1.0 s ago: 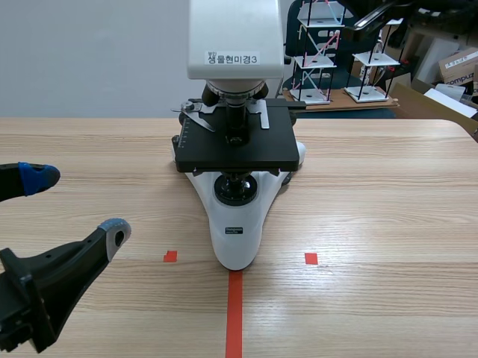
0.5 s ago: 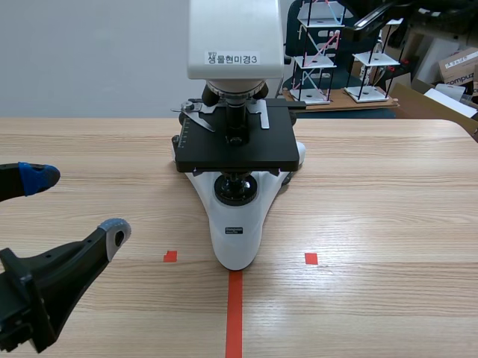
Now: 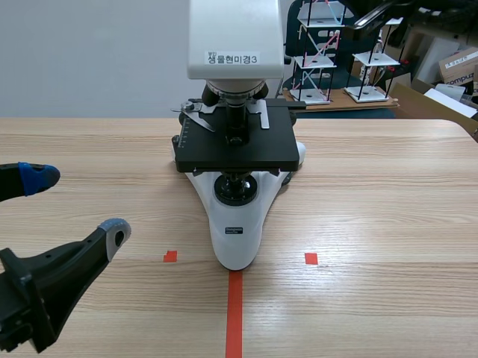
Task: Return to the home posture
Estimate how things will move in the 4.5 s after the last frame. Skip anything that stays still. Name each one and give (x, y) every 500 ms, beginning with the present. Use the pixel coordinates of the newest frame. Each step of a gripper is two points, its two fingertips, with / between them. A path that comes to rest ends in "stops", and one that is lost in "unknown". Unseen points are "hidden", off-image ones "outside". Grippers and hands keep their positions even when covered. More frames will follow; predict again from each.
robot's right gripper: outside outside (337, 2)/outside (355, 122)/(403, 90) (351, 260)/(411, 209) (365, 217)/(419, 174) (363, 222)/(439, 163) (363, 222)/(439, 163) (363, 224)/(439, 164) (361, 229)/(436, 167)

